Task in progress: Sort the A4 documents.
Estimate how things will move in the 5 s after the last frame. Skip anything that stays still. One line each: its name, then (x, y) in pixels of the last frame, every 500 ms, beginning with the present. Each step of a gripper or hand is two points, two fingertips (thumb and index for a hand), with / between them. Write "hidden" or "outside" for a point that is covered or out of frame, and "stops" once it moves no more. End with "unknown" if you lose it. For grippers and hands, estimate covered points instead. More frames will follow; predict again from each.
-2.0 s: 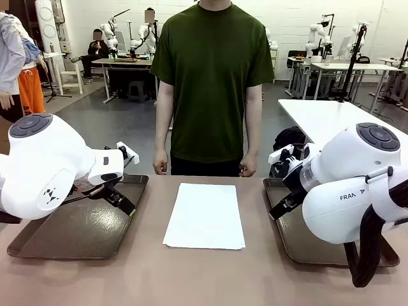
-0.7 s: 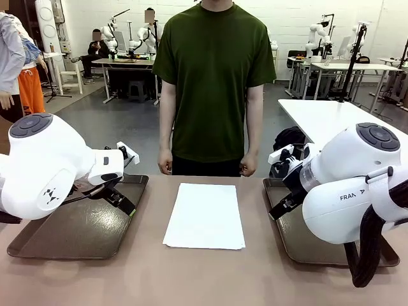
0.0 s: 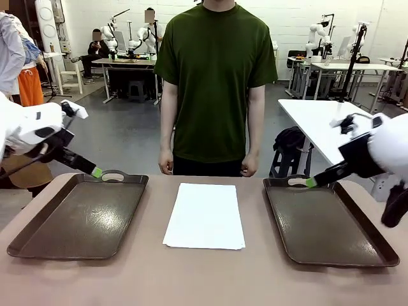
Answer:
white paper sheet: (206, 215) (206, 215) (206, 215) (206, 215) (205, 214) (201, 201) (197, 155) (200, 126) (196, 118) (196, 113) (196, 109)
hand on the left: (171, 170)/(169, 175) (172, 171)/(170, 175) (177, 177)/(172, 179) (183, 184)/(175, 185) (184, 186)/(175, 187) (178, 174)/(172, 176) (176, 144)/(174, 147) (178, 125)/(185, 132) (175, 116)/(185, 125) (172, 110)/(187, 122) (171, 111)/(185, 123)
hand on the right: (242, 170)/(243, 175) (244, 171)/(245, 176) (242, 170)/(242, 176) (240, 169)/(239, 175) (233, 166)/(231, 171) (223, 157)/(222, 164) (221, 140)/(221, 152) (224, 125)/(212, 134) (226, 119)/(210, 129) (227, 116)/(211, 126) (227, 116)/(214, 127)
robot's left gripper: (99, 174)/(79, 164) (80, 179)/(64, 172) (64, 172)/(48, 165) stops
robot's right gripper: (327, 174)/(309, 183) (346, 168)/(332, 174) (346, 172)/(333, 178) stops

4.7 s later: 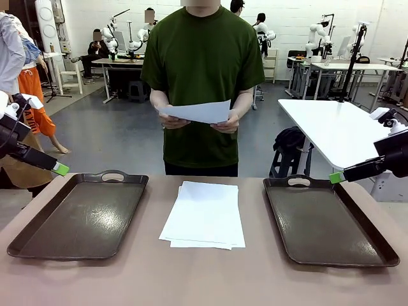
white paper sheet: (196, 112) (195, 107) (194, 103) (193, 118) (191, 136) (192, 154) (193, 160) (192, 159) (193, 158) (197, 158) (200, 158)
hand on the left: (172, 110)/(187, 122) (171, 112)/(183, 123) (170, 115)/(179, 124) (171, 122)/(170, 127) (169, 133)/(162, 134) (170, 147)/(161, 146) (172, 152)/(162, 151) (172, 150)/(162, 150) (174, 150)/(164, 150) (177, 150)/(167, 151) (179, 149)/(169, 151)
hand on the right: (228, 115)/(211, 125) (226, 117)/(215, 128) (224, 119)/(220, 131) (220, 121)/(220, 127) (263, 149)/(275, 156) (295, 169)/(315, 177) (297, 169)/(316, 178) (297, 169)/(316, 177) (297, 167)/(315, 177) (296, 165)/(314, 178) (295, 164)/(313, 179)
robot's right gripper: (346, 173)/(332, 178) (346, 173)/(332, 178) (346, 173)/(332, 178) (346, 173)/(332, 178) (346, 173)/(332, 178) (346, 173)/(332, 178) (346, 173)/(332, 178) (316, 186)/(304, 183) (267, 192)/(259, 177) (240, 184)/(234, 164) (230, 174)/(225, 151)

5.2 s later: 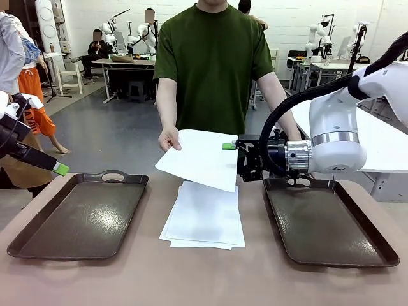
white paper sheet: (201, 157) (201, 158) (201, 157) (201, 159) (202, 165) (205, 171) (211, 177) (227, 182) (261, 197) (283, 199) (295, 205)
hand on the left: (180, 149)/(170, 151) (180, 149)/(170, 151) (180, 149)/(169, 151) (179, 149)/(169, 152) (175, 153)/(170, 159) (173, 160)/(170, 166) (171, 169)/(168, 173) stops
hand on the right: (295, 164)/(312, 179) (295, 164)/(312, 180) (295, 164)/(312, 180) (295, 164)/(312, 180) (295, 164)/(312, 180) (295, 164)/(312, 181) (295, 164)/(312, 181) (294, 162)/(311, 177) (294, 158)/(310, 171) (297, 162)/(315, 171) (291, 161)/(304, 172)
robot's right gripper: (228, 171)/(224, 148) (223, 171)/(221, 153) (220, 164)/(219, 157) (219, 161)/(219, 160) (219, 162)/(219, 162) (220, 162)/(220, 162) (220, 162)/(220, 162) (236, 166)/(236, 165) (270, 185)/(270, 185) (291, 184)/(291, 184) (303, 196)/(303, 196)

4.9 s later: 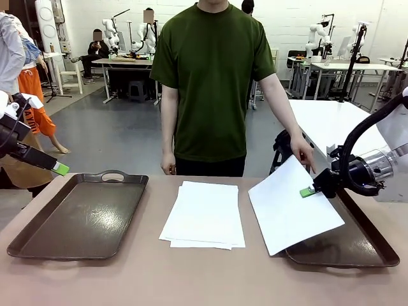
white paper sheet: (292, 205) (308, 206) (316, 212) (320, 212) (322, 214) (323, 218) stops
hand on the right: (299, 161)/(316, 173) (257, 159)/(260, 164) (245, 168)/(247, 172) (244, 169)/(246, 174) stops
robot's right gripper: (301, 194)/(301, 194) (320, 197)/(320, 197) (330, 206)/(330, 206) (334, 205)/(334, 204) (340, 211)/(333, 204) (360, 209)/(345, 199) (361, 206)/(345, 196) (362, 206)/(346, 197) (362, 206)/(346, 197) (365, 198)/(350, 191) (377, 156)/(371, 158)

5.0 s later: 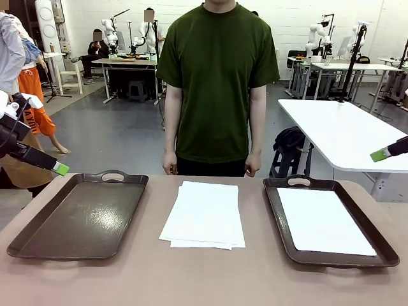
white paper sheet: (205, 212) (205, 212) (205, 212) (202, 211) (189, 188) (189, 121) (196, 126) (203, 130) (206, 134) (209, 136) (209, 138)
hand on the left: (175, 171)/(171, 175) (176, 171)/(172, 175) (182, 165)/(183, 169) (193, 184)/(180, 184) (178, 165)/(174, 168) (166, 127)/(179, 137) (149, 143)/(147, 154) (132, 159)/(115, 170) (130, 161)/(110, 171) stops
hand on the right: (245, 171)/(247, 176) (245, 171)/(247, 176) (242, 170)/(245, 175) (225, 163)/(226, 168) (224, 155)/(222, 161) (218, 124)/(207, 133) (222, 125)/(213, 134) (226, 126)/(219, 134) (228, 131)/(228, 137) (230, 134)/(235, 139) (230, 135)/(236, 139)
robot's left gripper: (64, 172)/(47, 165) (64, 172)/(47, 165) (64, 172)/(47, 165) (64, 172)/(47, 165) (64, 172)/(47, 165) (64, 172)/(47, 165) (64, 172)/(47, 165) (64, 172)/(47, 165) (64, 172)/(47, 165) (64, 172)/(47, 165) (89, 171)/(72, 174)
robot's right gripper: (377, 156)/(371, 158) (371, 153)/(376, 157) (363, 163)/(369, 167) stops

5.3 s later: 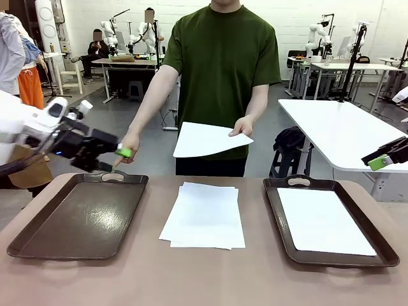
white paper sheet: (209, 139) (210, 141) (208, 141) (207, 141) (208, 142) (207, 143) (207, 146) (207, 149) (205, 151) (199, 151) (195, 152)
hand on the right: (230, 135)/(237, 140) (230, 136)/(238, 140) (228, 136)/(237, 140) (227, 136)/(236, 140) (228, 137)/(237, 141) (228, 137)/(237, 141) (232, 138)/(237, 141) (237, 138)/(237, 141) (242, 144)/(239, 147) (245, 159)/(245, 162) (247, 171)/(249, 175)
robot's left gripper: (126, 156)/(110, 170) (154, 142)/(142, 163) (170, 129)/(162, 152) (186, 134)/(181, 159) (192, 124)/(189, 148) (193, 133)/(192, 146) (194, 139)/(193, 139) stops

